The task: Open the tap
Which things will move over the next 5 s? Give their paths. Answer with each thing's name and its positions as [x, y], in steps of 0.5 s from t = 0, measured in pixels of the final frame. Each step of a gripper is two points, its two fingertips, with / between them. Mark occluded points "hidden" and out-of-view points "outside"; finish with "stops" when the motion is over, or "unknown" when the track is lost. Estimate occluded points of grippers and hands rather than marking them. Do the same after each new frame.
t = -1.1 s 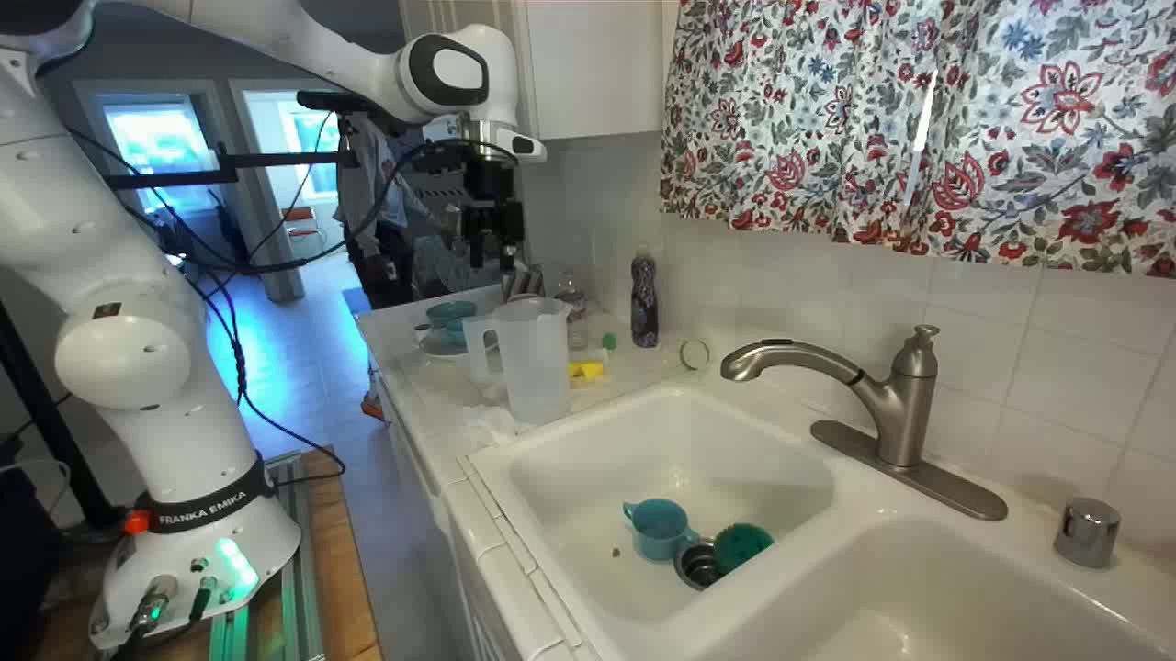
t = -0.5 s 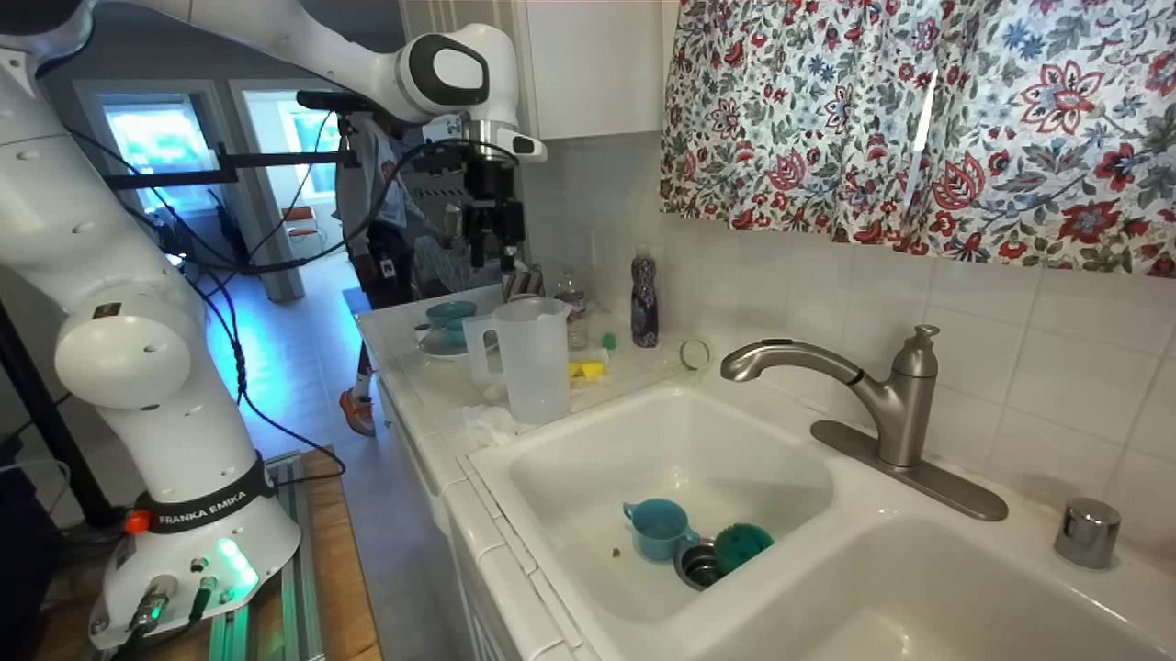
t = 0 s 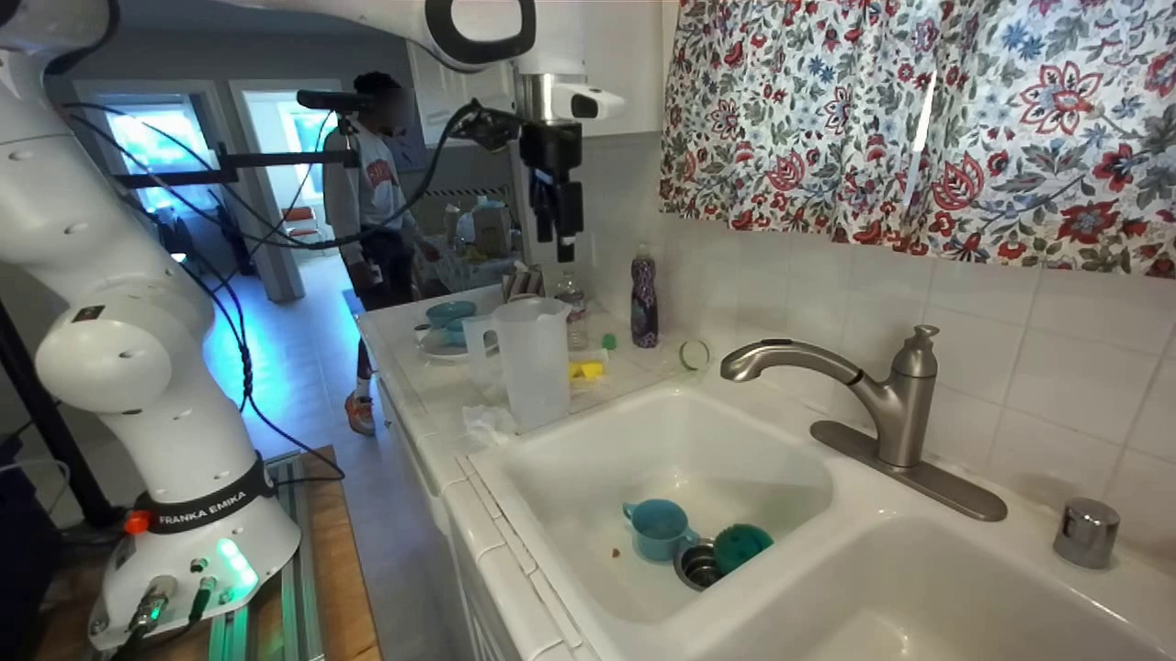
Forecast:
gripper: [566, 261]/[546, 244] [652, 262]/[640, 228] [733, 276]/[728, 227] [746, 273]/[741, 221] [817, 332]/[827, 269] [868, 351]/[886, 285] [885, 347]/[901, 293] [903, 355]/[918, 302] [908, 345]/[920, 297] [923, 344]/[933, 302] [931, 343]/[937, 316]

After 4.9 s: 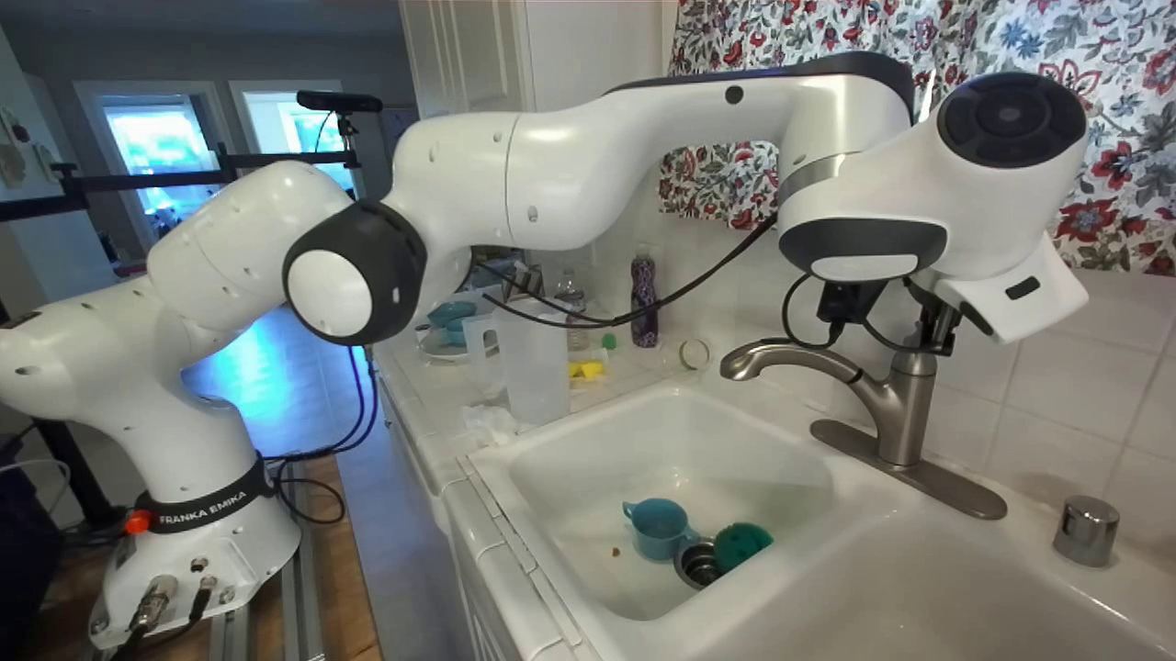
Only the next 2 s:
gripper: [930, 344]/[938, 312] [933, 330]/[935, 317] [933, 325]/[934, 312] [935, 318]/[935, 300] [981, 330]/[976, 277]

